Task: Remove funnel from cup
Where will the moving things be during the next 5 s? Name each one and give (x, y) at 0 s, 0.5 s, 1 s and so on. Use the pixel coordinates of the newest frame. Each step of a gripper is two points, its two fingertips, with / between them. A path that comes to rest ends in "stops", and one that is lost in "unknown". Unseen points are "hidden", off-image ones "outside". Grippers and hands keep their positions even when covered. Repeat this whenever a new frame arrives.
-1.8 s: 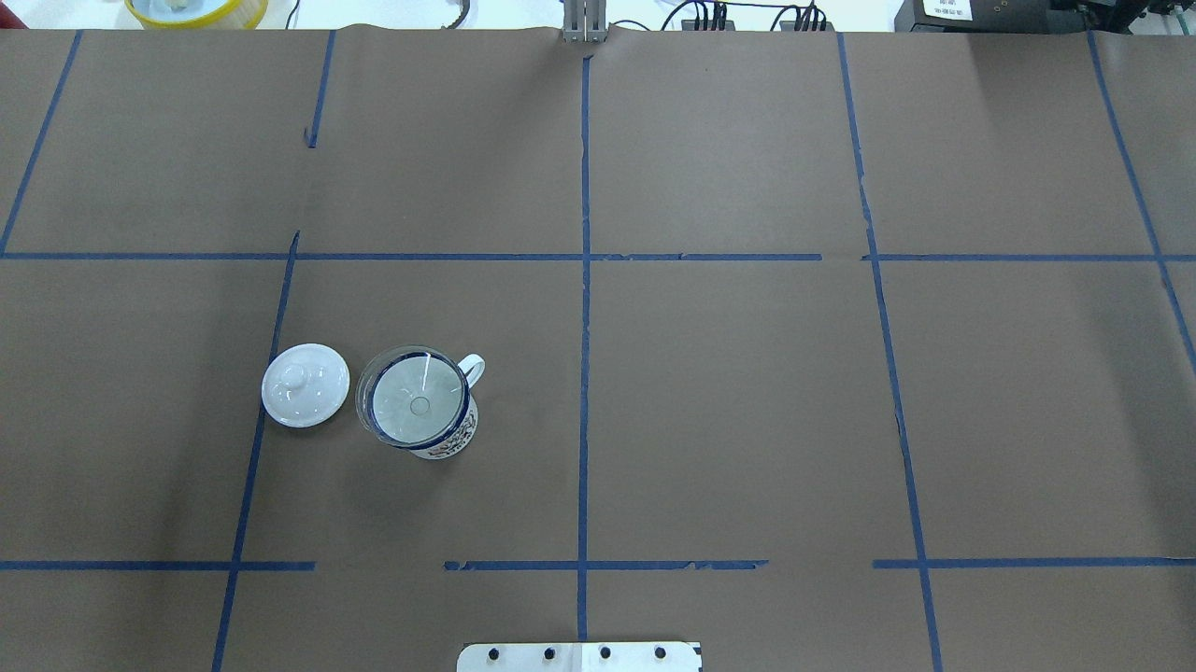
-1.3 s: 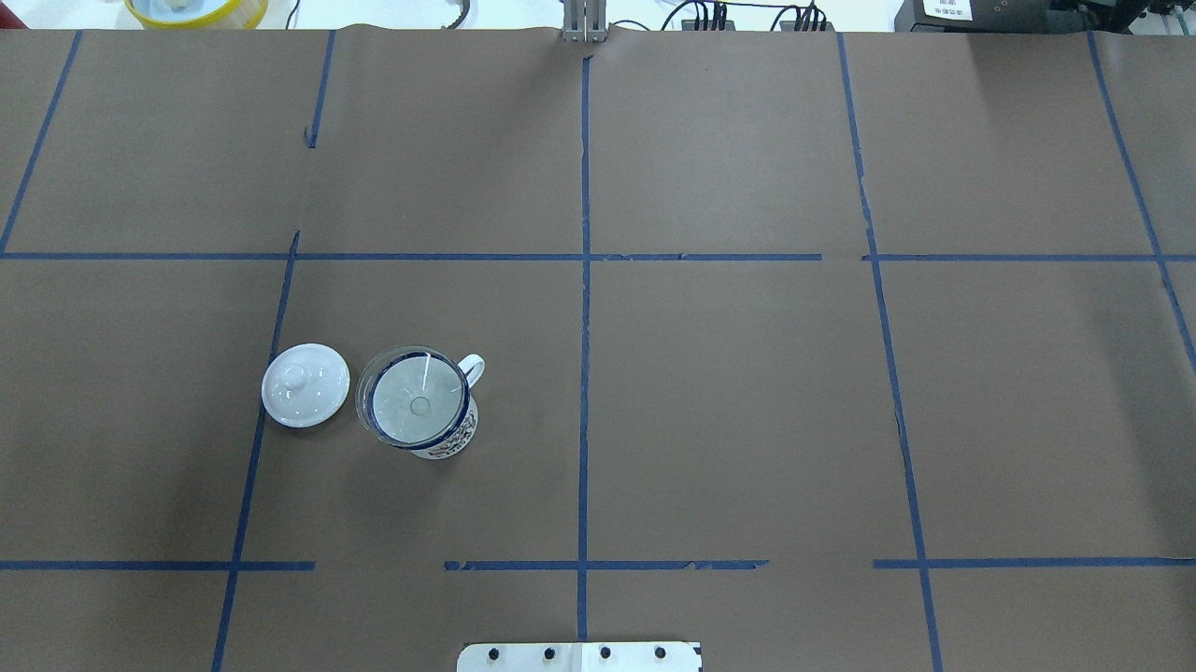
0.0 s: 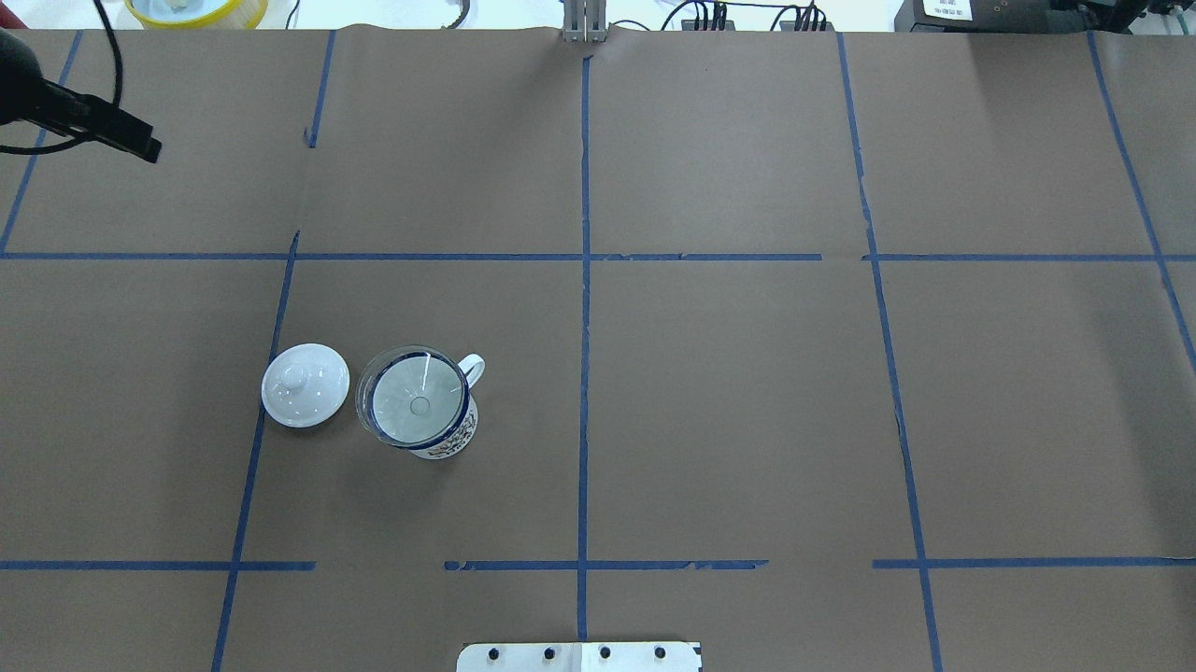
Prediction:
clear plastic funnel: (411, 396) (411, 396) (411, 396) (411, 396) (411, 396) (411, 396) (411, 397) (409, 401) (346, 341) (300, 251) (316, 149)
robot's left gripper: (67, 126)/(148, 153) (237, 212)/(325, 224) (336, 338)/(422, 333) (395, 391)/(477, 384) (423, 395)/(485, 389) (445, 404)/(470, 402) (452, 404)/(470, 402) (459, 400)/(462, 400) (416, 356)/(420, 356) (354, 217)/(358, 216) (360, 57)/(363, 54)

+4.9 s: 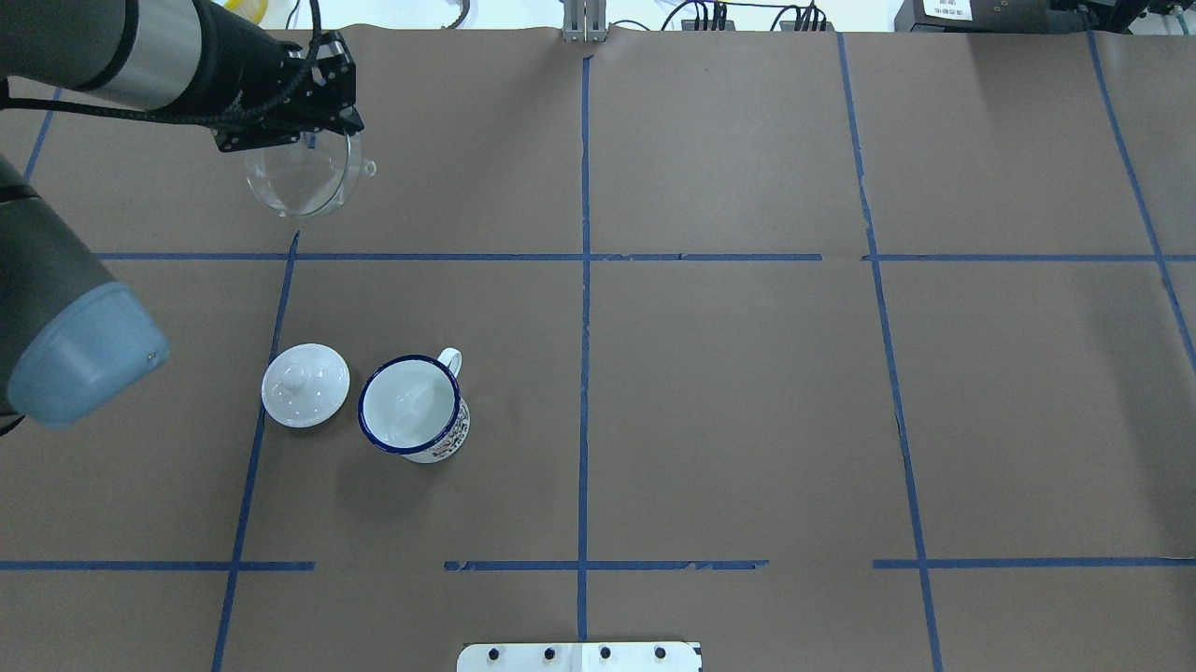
clear plastic funnel: (306, 164) (348, 94) (367, 127) (384, 161) (391, 176) (392, 183) stops
robot's left gripper: (357, 84)/(360, 81) (363, 32)/(364, 29) (371, 86)/(372, 83) (386, 124)/(386, 122) (398, 146)/(399, 142) (390, 171)/(402, 127) (383, 181)/(409, 130) (320, 235)/(360, 195) (269, 281)/(325, 252) (244, 309)/(312, 299) (239, 321)/(310, 317)

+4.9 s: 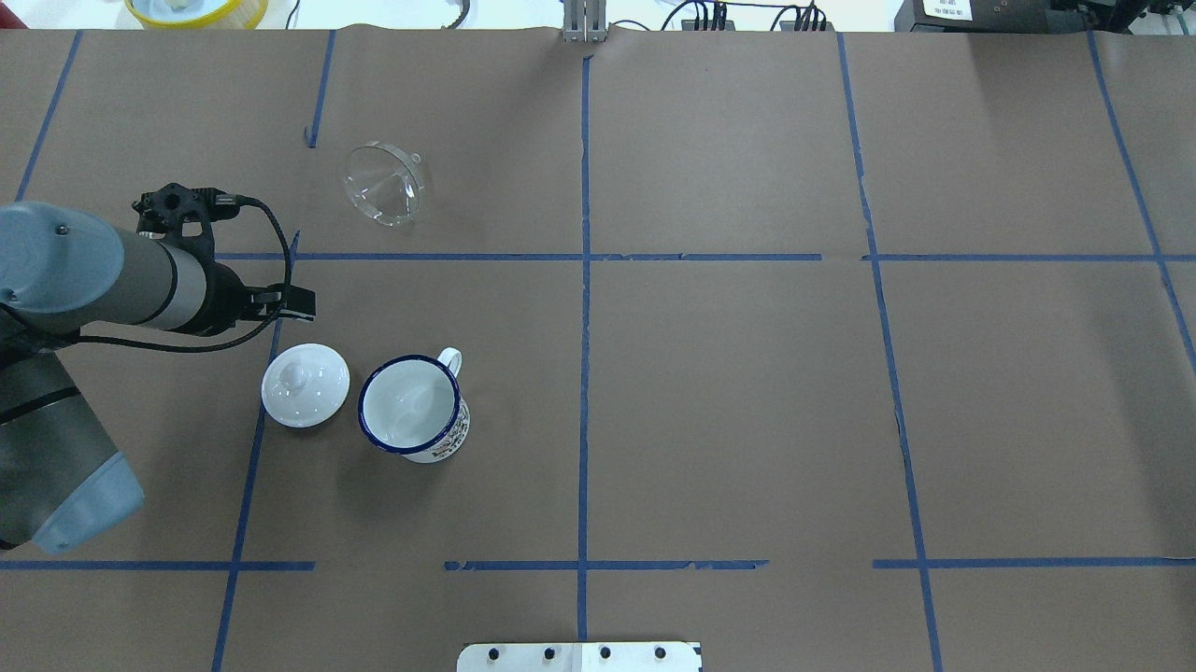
white round lid: (305, 385) (305, 385) (305, 385) (305, 385) (305, 385) (305, 385) (293, 379) (277, 371) (312, 359) (364, 383) (398, 404)
robot's left gripper: (238, 317)/(309, 313) (254, 343)/(323, 341) (263, 362)/(331, 361) (267, 367)/(324, 367) (272, 372)/(325, 371) (282, 374)/(320, 373) (283, 372)/(310, 372) (254, 357)/(285, 355) (291, 346)/(324, 339) (349, 370)/(381, 360) (371, 395)/(403, 385)

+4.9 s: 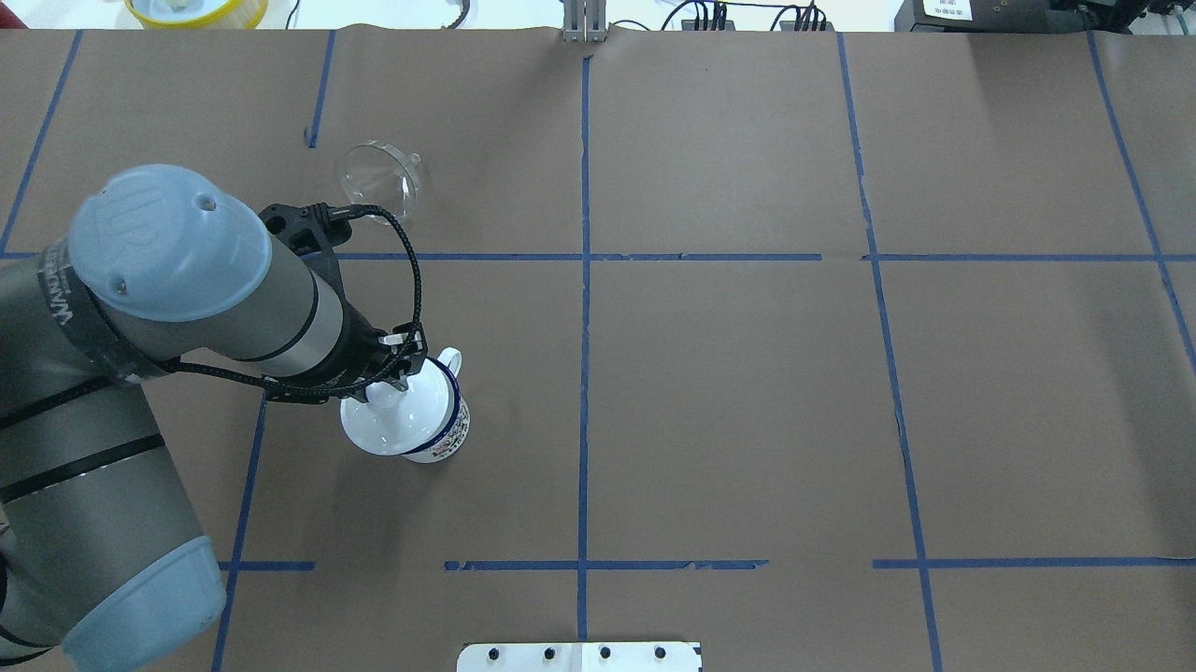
robot's left gripper: (368, 391)/(400, 382) (384, 391)/(415, 382) (390, 384)/(420, 375) (386, 381)/(416, 373) (380, 386)/(411, 378) (377, 391)/(407, 382) (381, 394)/(411, 385) (381, 393)/(411, 385) (382, 393)/(411, 385) (380, 393)/(412, 384) (353, 397)/(433, 374)

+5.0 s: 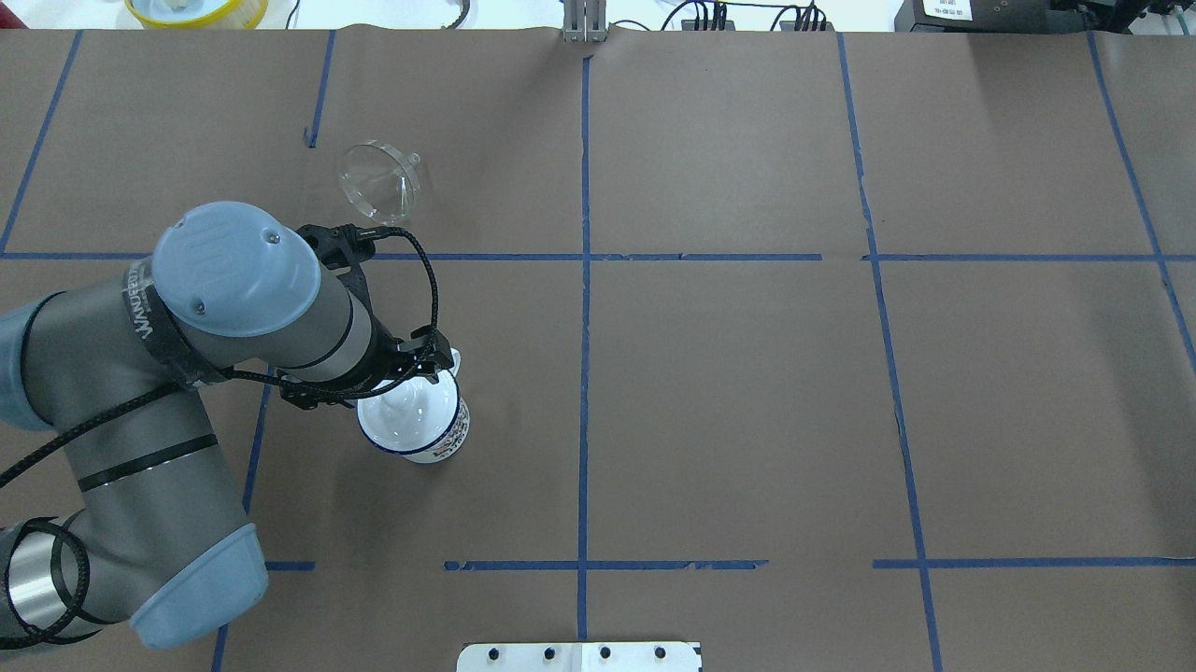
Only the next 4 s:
robot's left gripper: (353, 396)/(433, 374) (329, 344)/(413, 332) (185, 191)/(271, 197) outside/(26, 125) outside outside outside outside outside

